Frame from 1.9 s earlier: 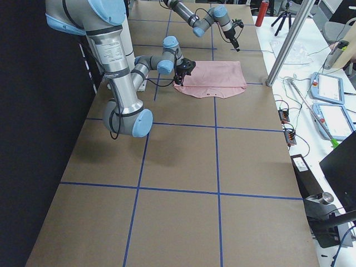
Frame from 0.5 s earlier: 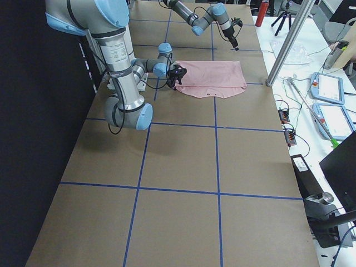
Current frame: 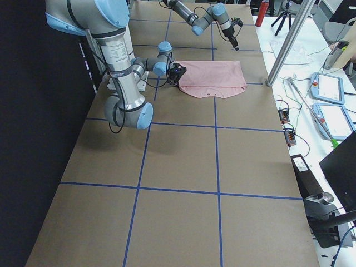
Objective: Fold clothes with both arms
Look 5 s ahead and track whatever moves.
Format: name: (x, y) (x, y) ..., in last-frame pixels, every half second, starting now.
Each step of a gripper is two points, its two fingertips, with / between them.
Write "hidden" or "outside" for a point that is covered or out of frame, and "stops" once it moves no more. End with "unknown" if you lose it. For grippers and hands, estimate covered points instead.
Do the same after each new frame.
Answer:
pink shirt: (211, 78) (211, 78) (211, 79) (209, 79) (209, 79) (209, 79) (209, 79) (209, 79) (206, 80) (202, 80) (197, 81)
robot's left gripper: (235, 48)/(237, 51) (232, 47)/(235, 50) (202, 50)/(205, 52) (184, 56)/(187, 59) (177, 59)/(181, 62) (173, 60)/(176, 64) (172, 62)/(174, 64) (173, 63)/(173, 64) (173, 63)/(173, 63) (171, 56)/(171, 56) (169, 48)/(169, 48)
robot's right gripper: (178, 86)/(178, 86) (178, 84)/(178, 84) (177, 83)/(176, 83) (174, 83)/(174, 83) (175, 83)/(174, 83) (175, 83)/(175, 83) (175, 83)/(175, 83) (175, 82)/(175, 82) (175, 82)/(175, 82) (171, 81)/(171, 81) (170, 71)/(170, 71)

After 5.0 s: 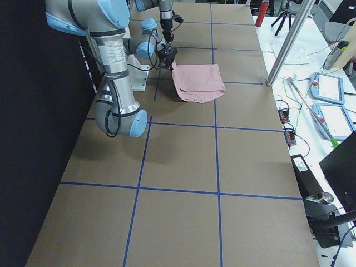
pink shirt: (197, 81) (200, 81) (203, 82) (205, 82) stops
robot's left gripper: (170, 48)/(170, 48) (195, 49)/(195, 49) (206, 53)/(207, 53) (216, 56)/(216, 56) (225, 52)/(228, 55) (223, 43)/(225, 47) (220, 16)/(218, 20) outside outside outside outside
robot's right gripper: (172, 71)/(172, 71) (201, 72)/(201, 72) (214, 76)/(214, 76) (221, 81)/(221, 81) (236, 85)/(233, 90) (242, 100)/(238, 111) (249, 128)/(248, 143) (241, 162)/(244, 181) (225, 167)/(227, 187) (207, 164)/(208, 184) (200, 167)/(201, 188)

